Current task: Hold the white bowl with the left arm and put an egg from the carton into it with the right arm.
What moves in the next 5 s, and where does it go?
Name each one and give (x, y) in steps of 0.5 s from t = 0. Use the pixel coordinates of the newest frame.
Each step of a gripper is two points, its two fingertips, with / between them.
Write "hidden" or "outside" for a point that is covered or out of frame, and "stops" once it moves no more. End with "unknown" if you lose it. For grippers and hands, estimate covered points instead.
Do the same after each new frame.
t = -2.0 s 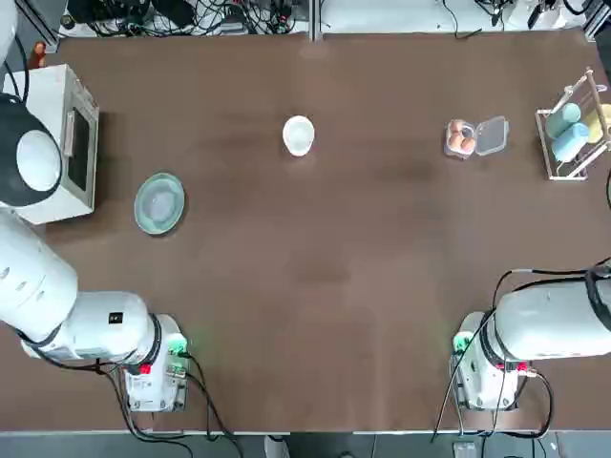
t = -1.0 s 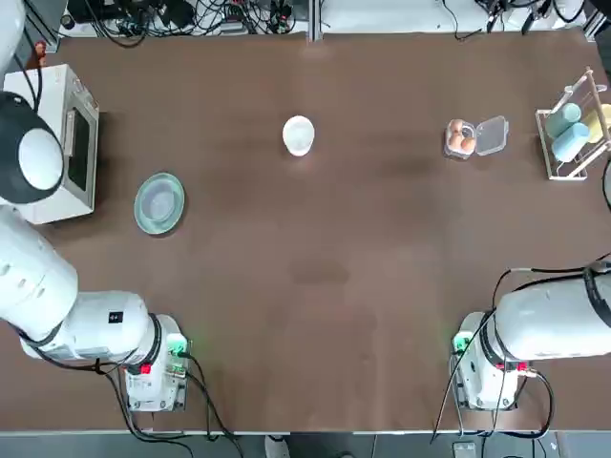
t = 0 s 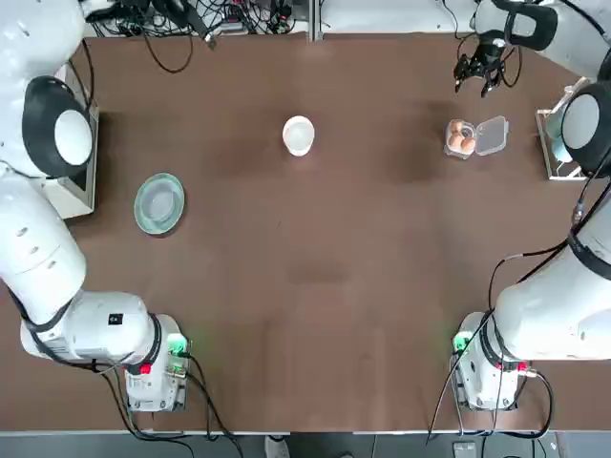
left gripper: (212, 32)/(212, 47) (235, 55)/(234, 73) (258, 89)/(255, 111) (276, 114)/(270, 139) (286, 114)/(281, 140) (290, 118)/(283, 144) (290, 121)/(284, 148) (291, 123)/(286, 150) stops
right gripper: (456, 92)/(482, 96) (451, 107)/(475, 113) (450, 117)/(475, 122) (447, 121)/(472, 128) (444, 123)/(469, 131) (444, 129)/(467, 135) (444, 131)/(466, 136) (445, 130)/(465, 135) (447, 129)/(464, 134) stops

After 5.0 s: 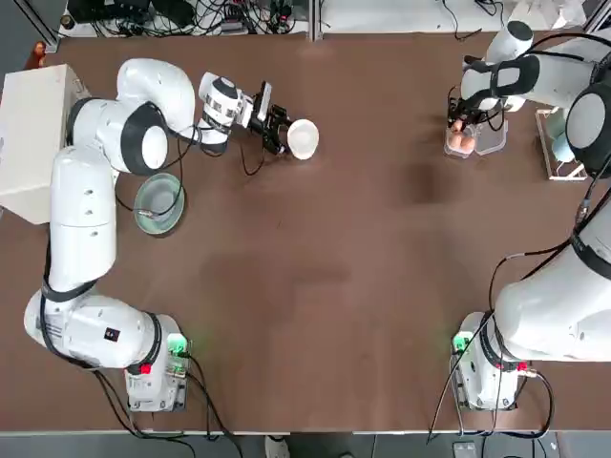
brown egg: (456, 125) (456, 125) (456, 116) (425, 109) (386, 101) (348, 101) (320, 118) (313, 124) (305, 127) (306, 143) (312, 140)
right gripper: (449, 127)/(462, 130) (449, 127)/(462, 130) (450, 118)/(463, 121) (418, 109)/(431, 114) (380, 98)/(392, 107) (342, 97)/(352, 109) (314, 113)/(323, 127) (308, 117)/(318, 132) (300, 116)/(314, 136) (304, 114)/(318, 135) (359, 102)/(374, 114)

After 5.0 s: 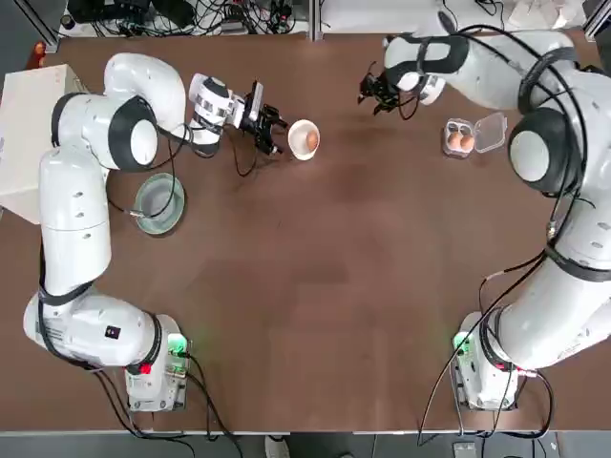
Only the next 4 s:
left gripper: (287, 126)/(282, 152) (249, 103)/(245, 128) (213, 81)/(211, 103) (187, 64)/(188, 83) (168, 45)/(170, 63) (150, 29)/(151, 45) outside outside outside
right gripper: (359, 102)/(374, 114) (416, 97)/(438, 101) (461, 82)/(488, 84) (489, 53)/(522, 55) (495, 41)/(529, 43) (495, 36)/(530, 38) stops

